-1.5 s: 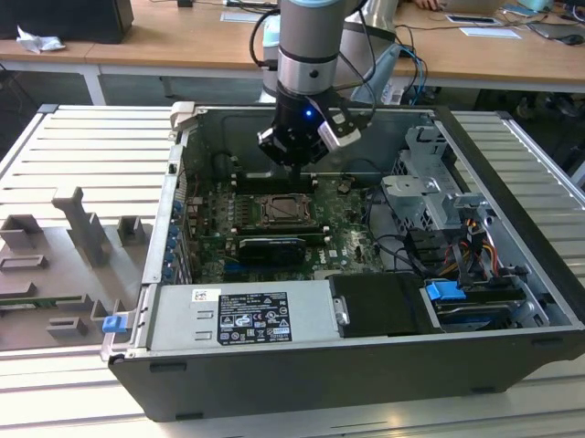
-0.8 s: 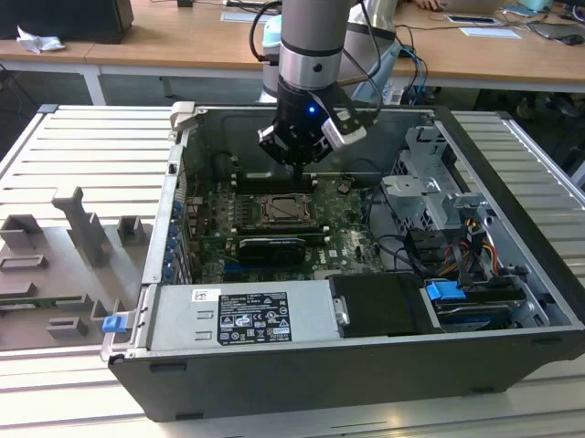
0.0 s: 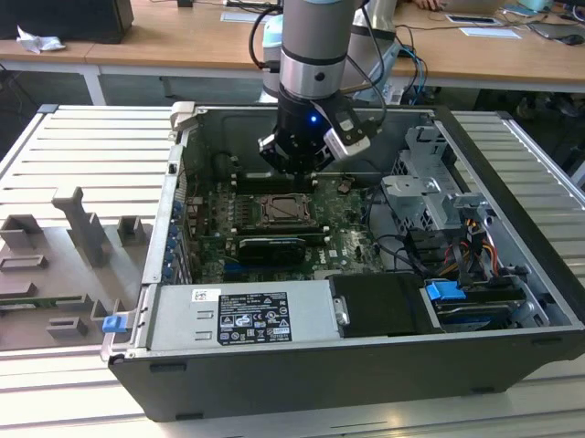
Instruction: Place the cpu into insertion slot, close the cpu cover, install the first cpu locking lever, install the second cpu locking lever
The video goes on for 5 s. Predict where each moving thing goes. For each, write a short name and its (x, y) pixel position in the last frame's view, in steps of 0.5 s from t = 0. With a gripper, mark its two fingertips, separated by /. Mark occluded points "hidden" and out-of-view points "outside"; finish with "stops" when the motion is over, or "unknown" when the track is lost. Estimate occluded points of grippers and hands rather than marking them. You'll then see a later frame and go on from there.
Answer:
gripper: (298, 192)/(297, 192) (298, 199)/(298, 199) (298, 203)/(297, 203) (298, 209)/(297, 209) (293, 214)/(292, 214) (279, 216)/(279, 216) (274, 223)/(274, 223) (270, 224)/(269, 224) (265, 226)/(265, 226) stops

